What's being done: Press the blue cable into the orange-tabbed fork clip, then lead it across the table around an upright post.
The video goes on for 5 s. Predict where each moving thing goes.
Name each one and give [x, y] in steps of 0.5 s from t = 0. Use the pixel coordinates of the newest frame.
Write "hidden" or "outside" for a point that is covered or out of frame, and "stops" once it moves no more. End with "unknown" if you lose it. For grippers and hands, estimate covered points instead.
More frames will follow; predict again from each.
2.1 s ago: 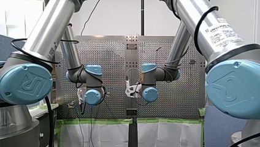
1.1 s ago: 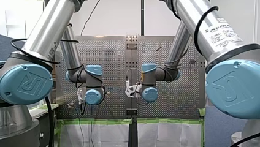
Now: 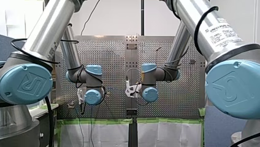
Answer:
robot's left gripper: [102, 90] [102, 90] [102, 90] [102, 90] [102, 90] [102, 90] [101, 94] [100, 95] [102, 87] [97, 88] [96, 91]
robot's right gripper: [139, 87] [139, 87] [139, 87] [139, 87] [139, 87] [141, 101] [141, 101] [141, 101] [144, 94] [139, 84] [134, 87]

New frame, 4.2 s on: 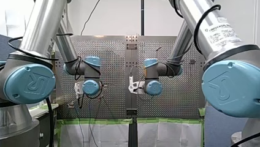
blue cable: [93, 109] [91, 111] [89, 114] [87, 116] [87, 118] [87, 118] [87, 118] [87, 117] [87, 116] stops
robot's left gripper: [99, 85] [96, 88] [95, 93] [91, 100] [92, 104] [92, 105] [92, 103] [91, 102] [91, 101] stops
robot's right gripper: [142, 86] [138, 84] [132, 89] [129, 95] [130, 104] [129, 100] [131, 100] [131, 100] [131, 101] [133, 100] [135, 99]

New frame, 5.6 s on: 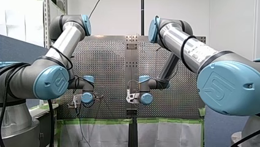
blue cable: [88, 114] [89, 114] [91, 114] [92, 114] stops
robot's left gripper: [92, 97] [92, 99] [92, 105] [92, 104] [95, 98] [94, 99] [94, 100] [97, 100] stops

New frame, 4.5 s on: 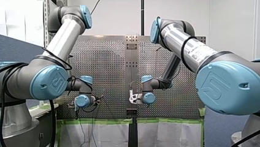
blue cable: [93, 114] [93, 114] [94, 114] [94, 114] [94, 114] [95, 114] [95, 114] [95, 114] [95, 113] [97, 110] [99, 104]
robot's left gripper: [97, 101] [97, 101] [100, 101] [103, 98] [106, 100] [107, 98] [108, 98] [108, 97] [108, 97] [109, 93] [110, 83]
robot's right gripper: [140, 98] [140, 98] [140, 98] [140, 98] [140, 98] [140, 98] [140, 98] [140, 98] [140, 98] [139, 91] [138, 78]

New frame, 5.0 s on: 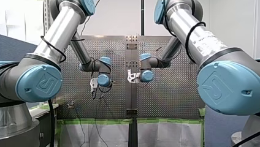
blue cable: [99, 104] [100, 99] [102, 93] [104, 88] [105, 85] [106, 84] [108, 82] [111, 83] [114, 83] [115, 83] [117, 84]
robot's left gripper: [110, 83] [110, 71] [112, 56] [116, 41] [120, 34] [127, 32] [134, 30] [142, 35] [147, 42] [152, 47] [152, 48]
robot's right gripper: [138, 78] [137, 65] [138, 50] [144, 39] [149, 35] [155, 31] [164, 32] [171, 32] [173, 37] [176, 40] [178, 45]

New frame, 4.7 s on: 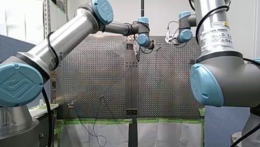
blue cable: [116, 84] [117, 84] [119, 85] [121, 85] [124, 85] [127, 83] [129, 82] [131, 81] stops
robot's left gripper: [152, 46] [152, 54] [150, 59] [151, 59] [149, 59] [148, 59] [147, 59] [147, 59] [145, 60] stops
robot's right gripper: [176, 42] [179, 46] [177, 54] [176, 60] [179, 73] [183, 84] [195, 91] [195, 101] [195, 104] stops

